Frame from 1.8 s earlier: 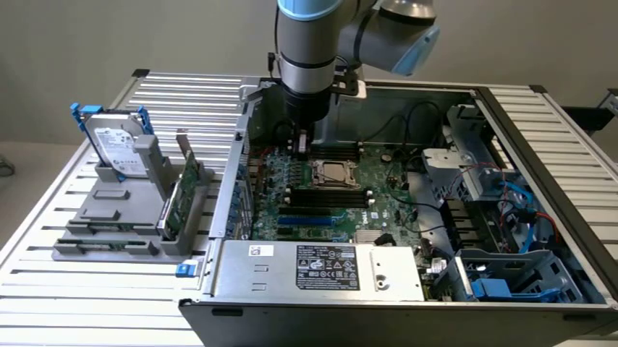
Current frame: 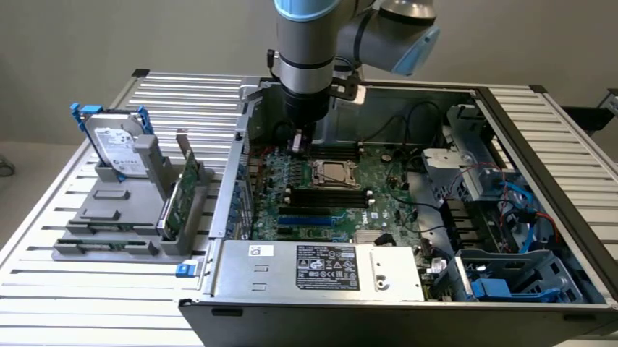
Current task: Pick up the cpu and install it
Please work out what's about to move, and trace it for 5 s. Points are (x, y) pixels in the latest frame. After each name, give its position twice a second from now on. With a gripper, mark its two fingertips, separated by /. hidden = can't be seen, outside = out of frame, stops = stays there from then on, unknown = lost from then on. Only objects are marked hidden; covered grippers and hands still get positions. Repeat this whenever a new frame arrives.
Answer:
gripper: (304, 158)/(304, 158) (302, 157)/(302, 157) (296, 158)/(296, 158) (295, 156)/(295, 156) (294, 153)/(294, 153) (294, 150)/(294, 150) (293, 148)/(293, 148) (293, 147)/(293, 146) (293, 145)/(293, 145) (293, 140)/(294, 140) (295, 136)/(295, 136)

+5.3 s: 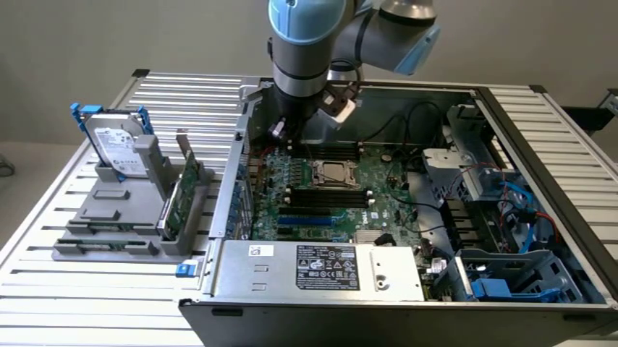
metal CPU socket lever: (308, 149) (309, 149) (310, 148) (311, 148) (312, 148) (313, 148) (317, 148) (321, 150) stops
gripper: (296, 135)/(296, 135) (297, 136)/(298, 135) (299, 136)/(300, 136) (302, 136)/(303, 136) (305, 137)/(305, 137) (307, 137)/(307, 137) (310, 138)/(310, 138) (312, 138)/(312, 138) (314, 140)/(314, 140) (316, 142)/(316, 141) (317, 144)/(317, 144)

